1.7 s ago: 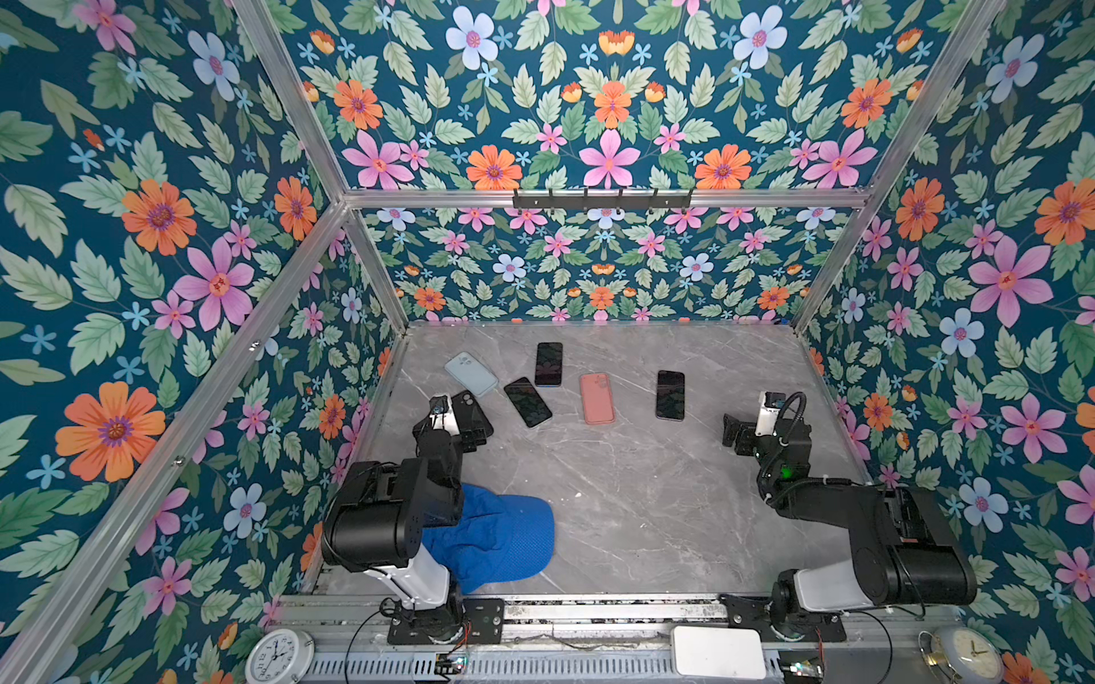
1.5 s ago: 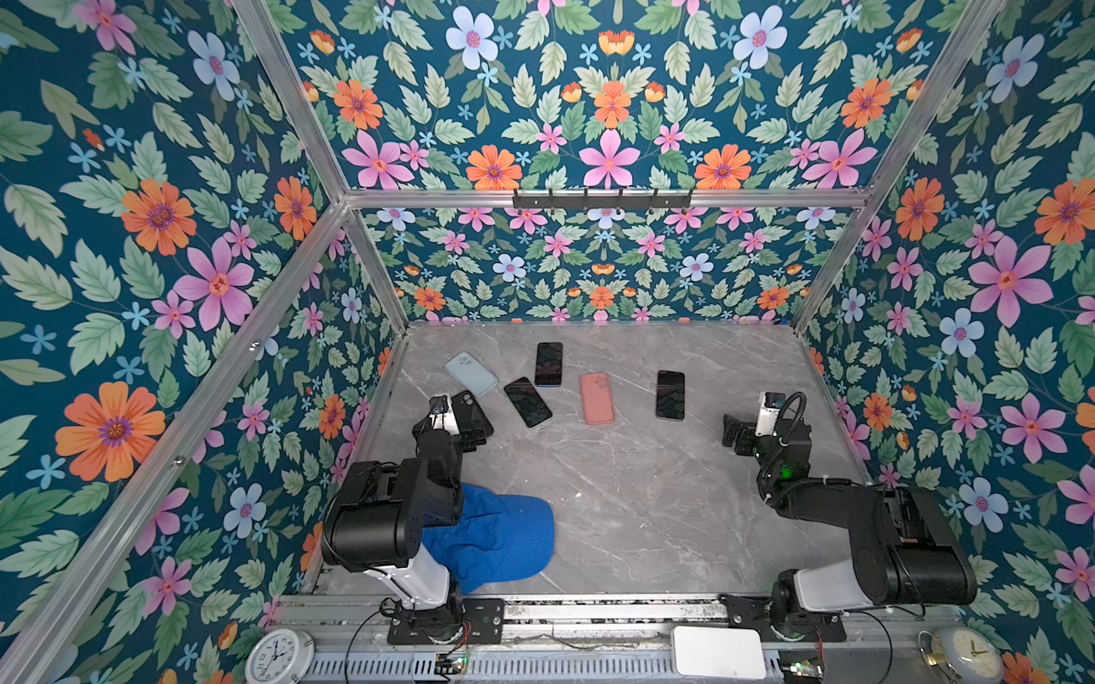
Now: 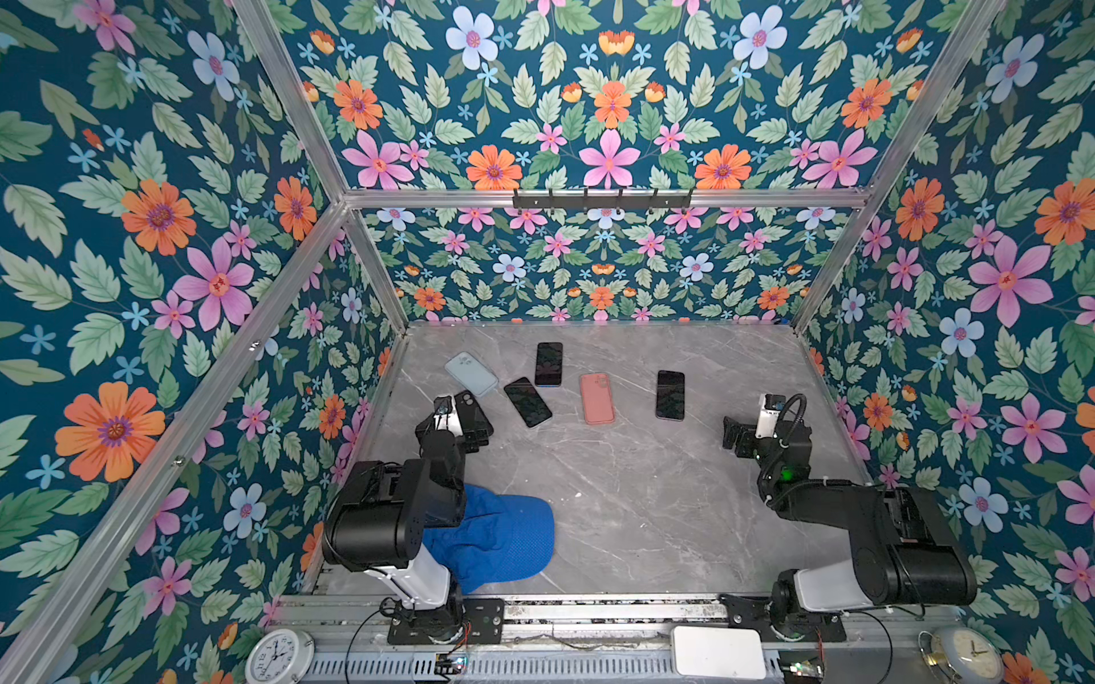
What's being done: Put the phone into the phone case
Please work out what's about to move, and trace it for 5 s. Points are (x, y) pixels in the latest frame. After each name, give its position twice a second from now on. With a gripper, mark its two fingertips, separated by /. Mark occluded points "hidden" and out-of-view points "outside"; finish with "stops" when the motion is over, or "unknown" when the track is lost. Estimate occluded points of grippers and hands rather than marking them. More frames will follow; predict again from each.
robot's left gripper: (432, 415)/(473, 410) (428, 416)/(470, 410) (457, 373)/(498, 364) (530, 384)/(566, 377) (561, 388)/(589, 381) (575, 392)/(597, 389) (575, 392)/(594, 389) (579, 394)/(589, 393) (584, 395)/(591, 395) (587, 399)/(589, 398) (579, 416)/(579, 416)
robot's right gripper: (726, 419)/(765, 423) (729, 415)/(769, 418) (736, 395)/(775, 409) (692, 389)/(729, 402) (666, 392)/(701, 400) (668, 395)/(702, 401) (659, 391)/(692, 397) (656, 395)/(688, 401) (659, 397)/(685, 402) stops

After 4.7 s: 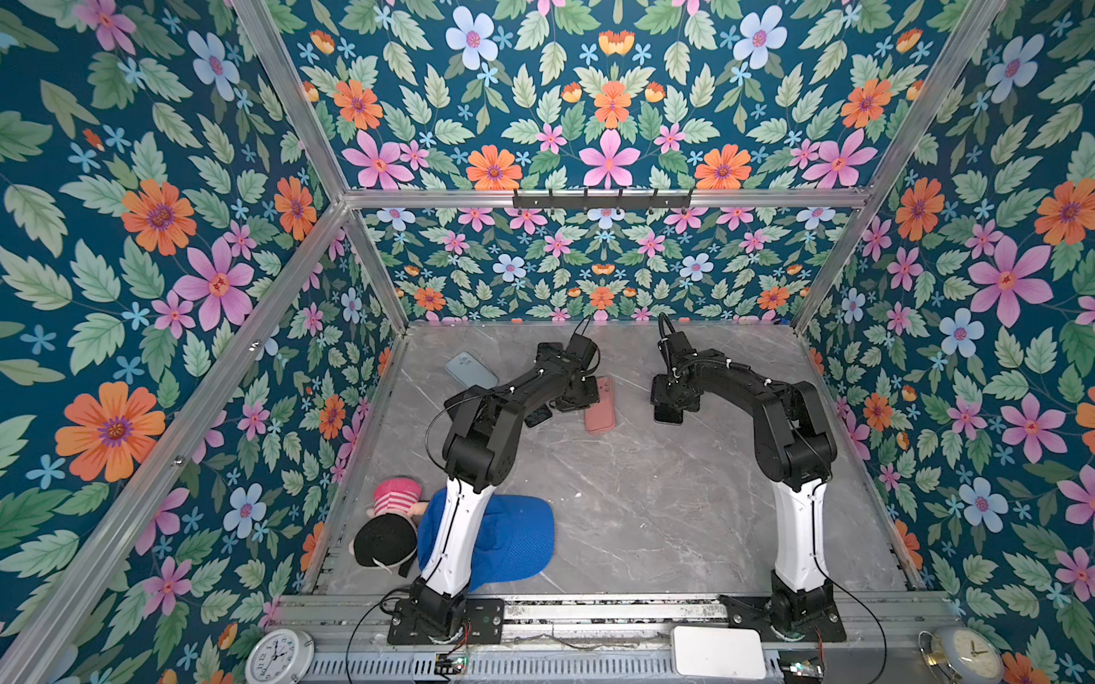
pink phone case: (599, 405) (596, 427) (598, 449) stops
black smartphone: (669, 398) (668, 403) (667, 404) (667, 404) (668, 404) (669, 404) (670, 404) (670, 406) (666, 419) (658, 432) (649, 438)
robot's left gripper: (586, 404)/(586, 404) (579, 426)/(579, 426) (580, 451)/(584, 451) (583, 462)/(597, 458) (582, 455)/(604, 450) (572, 446)/(601, 439) (571, 447)/(601, 440) (570, 448)/(599, 441) (576, 438)/(603, 429) (594, 435)/(614, 425) (610, 421)/(623, 412)
robot's right gripper: (657, 401)/(682, 405) (659, 413)/(677, 415) (664, 428)/(682, 430) (660, 418)/(683, 421) (653, 405)/(684, 408) (653, 407)/(685, 410) (656, 409)/(684, 413) (657, 410)/(683, 413) (654, 425)/(681, 426) (645, 445)/(671, 443) (635, 449)/(661, 447)

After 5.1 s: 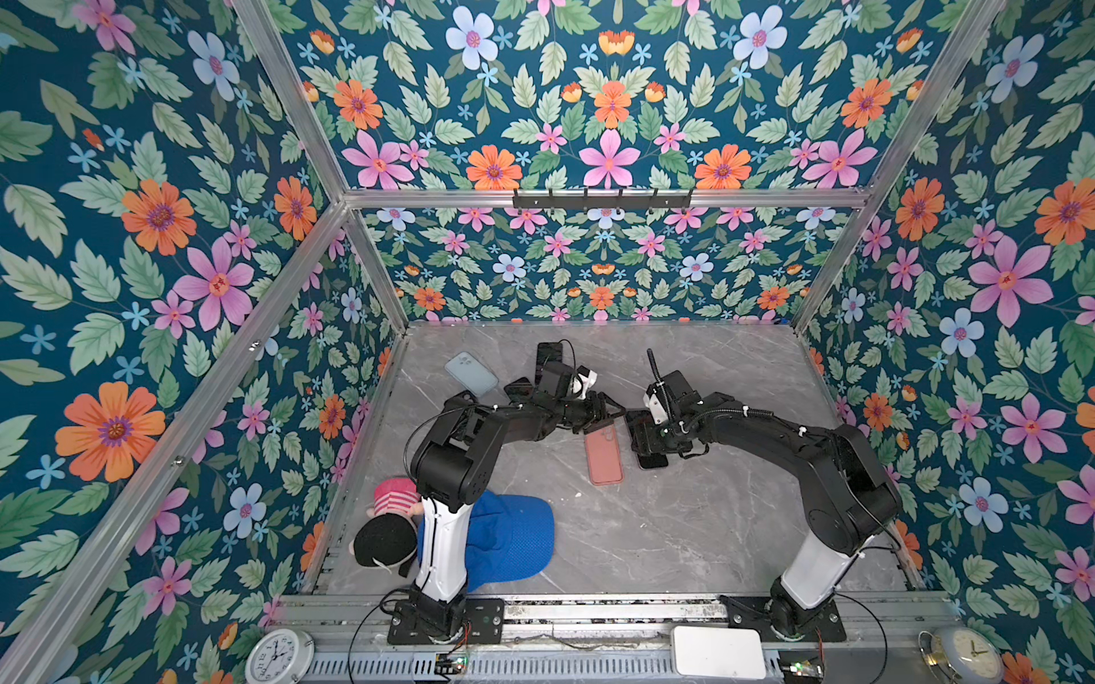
black smartphone: (647, 439) (640, 434) (637, 434) (635, 434) (635, 434) (636, 430) (635, 417) (632, 403) (630, 394) stops
robot's left gripper: (613, 419)/(625, 410) (619, 417)/(626, 411) (621, 413)/(623, 411) (620, 412)/(621, 411) (620, 413)/(621, 412) (620, 409)/(621, 408) (617, 398)/(618, 396) (609, 383)/(609, 381) stops
robot's right gripper: (634, 448)/(660, 446) (627, 443)/(652, 440) (624, 444)/(649, 441) (623, 444)/(648, 441) (622, 445)/(648, 441) (620, 441)/(649, 437) (636, 422)/(653, 437) (648, 406)/(653, 424) (650, 409)/(653, 423) (646, 408)/(646, 415) (647, 407)/(647, 408)

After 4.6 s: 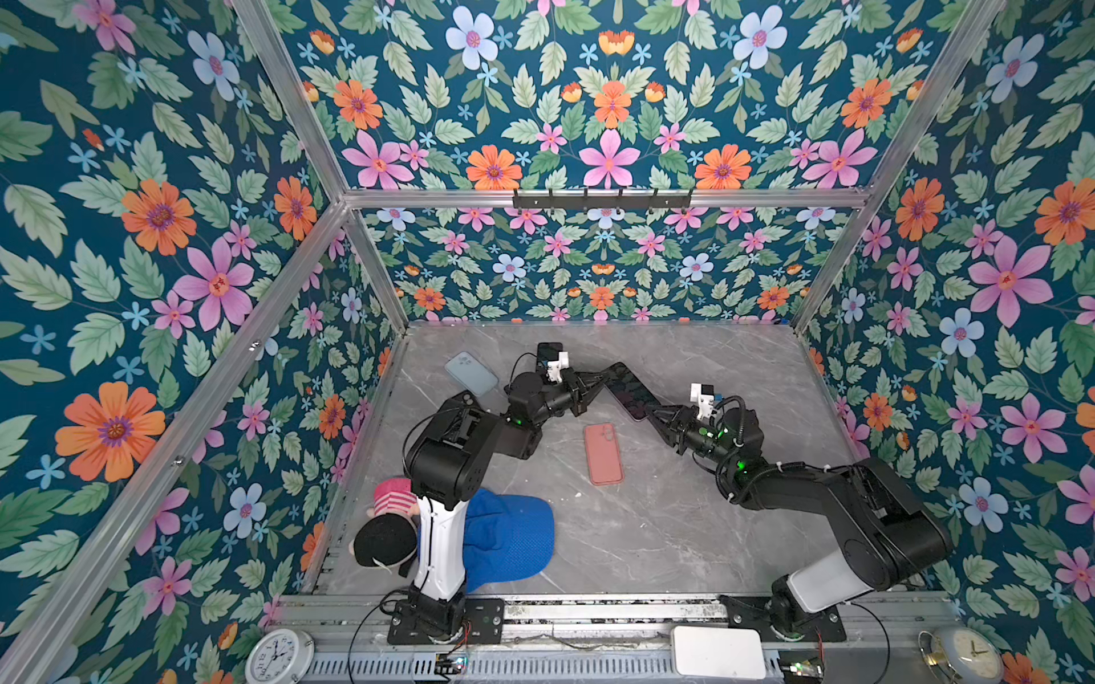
pink phone case: (602, 453) (602, 453) (602, 453) (603, 453) (605, 453) (613, 450) (626, 444) stops
black smartphone: (630, 390) (630, 396) (631, 403) (632, 414) (633, 426) (640, 431) (652, 427) (653, 427) (646, 429) (635, 431) (632, 435)
robot's left gripper: (606, 374)/(606, 373) (606, 376)/(606, 375) (599, 398)/(600, 384) (584, 440)/(591, 424) (579, 469)/(594, 451) (600, 468)/(616, 452) (620, 462)/(638, 447) (626, 455)/(644, 441) (592, 440)/(609, 425) (587, 430)/(605, 417) (590, 430)/(608, 417)
robot's right gripper: (646, 407)/(646, 412) (646, 407)/(646, 408) (648, 413)/(648, 415) (653, 426)/(654, 427) (654, 439)/(655, 440) (660, 437)/(661, 439) (670, 432)/(671, 433) (673, 430)/(674, 432) (664, 433)/(664, 435) (655, 435)/(656, 436) (654, 440)/(655, 442)

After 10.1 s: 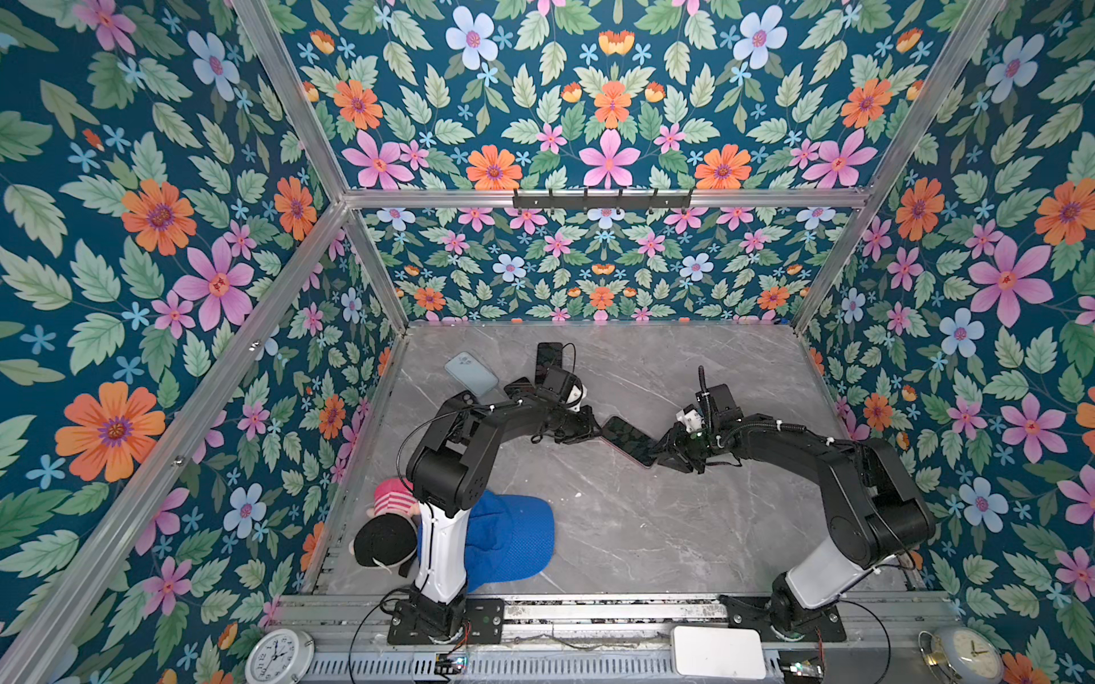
robot's right gripper: (649, 453)/(657, 461) (646, 449)/(655, 458) (652, 447)/(661, 454) (654, 459)/(664, 465) (648, 461)/(656, 466) (648, 464)/(652, 467) (644, 466)/(648, 469) (647, 451)/(659, 456) (644, 440)/(661, 445) (633, 454)/(645, 458) (625, 462)/(636, 467)

